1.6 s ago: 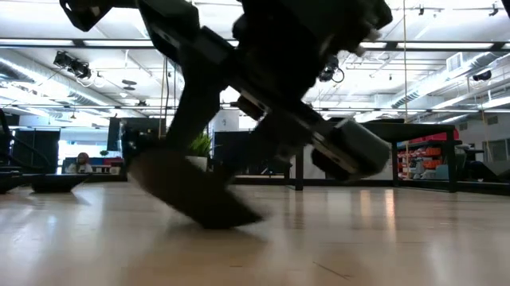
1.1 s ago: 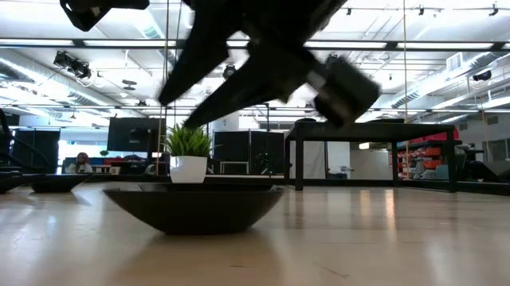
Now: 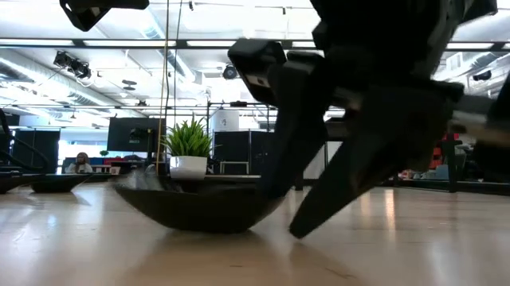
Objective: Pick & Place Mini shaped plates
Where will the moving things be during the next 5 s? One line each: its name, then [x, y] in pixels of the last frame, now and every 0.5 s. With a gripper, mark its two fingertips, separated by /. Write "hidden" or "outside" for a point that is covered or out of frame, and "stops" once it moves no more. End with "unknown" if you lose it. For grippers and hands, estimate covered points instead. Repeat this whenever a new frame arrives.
black mini bowl-shaped plate: [197, 206] [264, 122] [331, 39] [370, 58] [393, 98] [385, 115] [385, 117] [385, 119] [382, 120] stops
robot's left gripper: [148, 5]/outside [148, 5]/outside [149, 5]/outside [171, 23]/outside [178, 29]/[180, 9] [178, 29]/[180, 8] [178, 29]/[179, 8] [178, 29]/[179, 8] [178, 29]/[179, 8] [178, 29]/[179, 8] [134, 49]/[128, 27]
robot's right gripper: [295, 227]/[263, 207] [256, 189]/[255, 188] [355, 23]/[354, 23] [380, 54]/[381, 54] [376, 94]/[376, 94] [373, 114]/[373, 114] [375, 117]/[376, 117] [374, 119]/[378, 117] [370, 108]/[377, 107] [366, 105]/[369, 105] [342, 79]/[342, 79]

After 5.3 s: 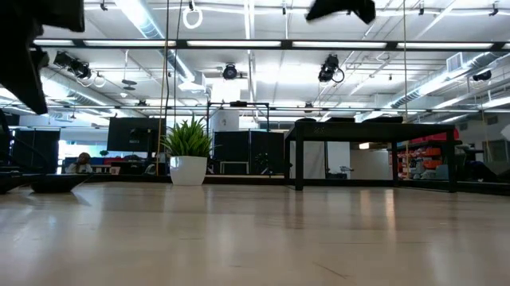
black teardrop mini plate: [56, 183] [56, 183] [56, 183] [56, 183] [56, 183] [56, 183] [56, 183] [56, 183] [62, 180] [106, 149] hidden
robot's left gripper: [47, 113]/[40, 106] [57, 157]/[50, 162] [73, 172]/[69, 176] [69, 175]/[69, 175] [59, 177]/[58, 177] [62, 172]/[49, 178] [65, 173]/[61, 176] [62, 177]/[57, 179] [67, 185]/[64, 186] [106, 154]/[105, 154] outside
robot's right gripper: [310, 26]/[310, 27] outside outside outside outside outside outside outside outside outside outside

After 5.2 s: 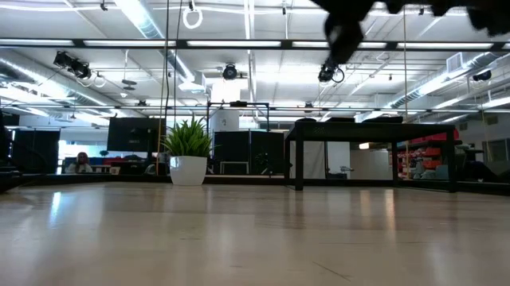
black teardrop mini plate: hidden hidden hidden hidden hidden [380, 96] [361, 72] [349, 95] [351, 153] [347, 188] [349, 195]
robot's left gripper: outside outside outside outside outside [196, 16]/outside [181, 15]/outside [180, 17]/[169, 0] [183, 20]/[174, 4] stops
robot's right gripper: outside outside outside outside [292, 32]/[292, 36] [407, 108]/[407, 108] [391, 94]/[390, 94] [367, 78]/[366, 79] [378, 171]/[377, 170] [386, 197]/[379, 191] [409, 152]/[390, 153]

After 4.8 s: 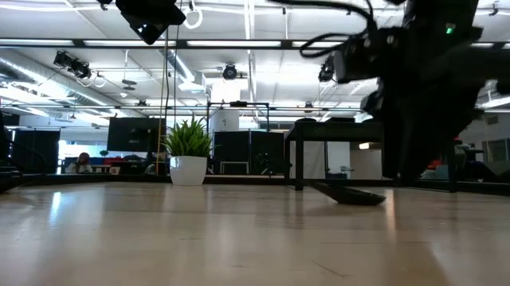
black teardrop mini plate: [349, 195] [348, 195] [345, 194] [335, 158] [317, 92] [313, 83] [308, 107] [308, 118] [308, 120] stops
robot's right gripper: [403, 184]/[388, 179] [369, 160]/[369, 159] [341, 194]/[343, 194] [345, 185]/[345, 185] [308, 69]/[309, 70] [317, 83]/[317, 83] [315, 109]/[315, 109] [312, 117]/[313, 117] [310, 114]/[317, 116] [314, 118]/[315, 118] [312, 105]/[314, 106]

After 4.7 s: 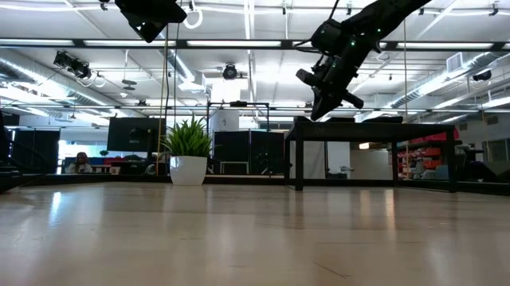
robot's left gripper: [185, 18]/[176, 2] [140, 6]/outside outside outside [17, 160]/[3, 162] [23, 170]/[15, 172] [29, 181]/[21, 182] [1, 187]/outside [36, 154]/[36, 154] [45, 156]/[17, 151] [31, 176]/[11, 172]
robot's right gripper: [312, 119]/[313, 119] [304, 78]/[304, 79] [291, 6]/[291, 6] [295, 29]/[295, 30] [289, 7]/[289, 7] [289, 7]/[289, 8] [289, 8]/[289, 9] [290, 12]/[290, 13] stops

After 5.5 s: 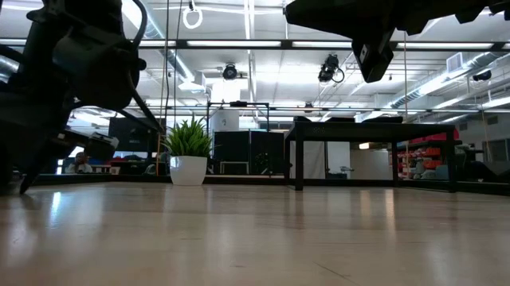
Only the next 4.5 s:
black teardrop mini plate: [5, 186] [25, 168] [118, 147] [225, 130] [244, 123] [251, 120] [257, 119] [269, 130] [292, 122] [306, 25]
robot's left gripper: [22, 191]/[4, 187] [16, 176]/[14, 176] [106, 166]/[106, 166] [244, 120]/[245, 119] [243, 125]/[244, 125] [243, 122]/[244, 121] [250, 118]/[251, 117] [253, 116]/[256, 114] [237, 104]/[245, 95] [196, 127]/[203, 125]
robot's right gripper: [288, 15]/[288, 16] [288, 15]/[288, 16] [298, 54]/[298, 54] [265, 106]/[271, 116] [265, 120]/[275, 129] [259, 106]/[270, 114] [263, 113]/[270, 116] [270, 120]/[271, 121] [294, 136]/[294, 136] [308, 15]/[308, 15]

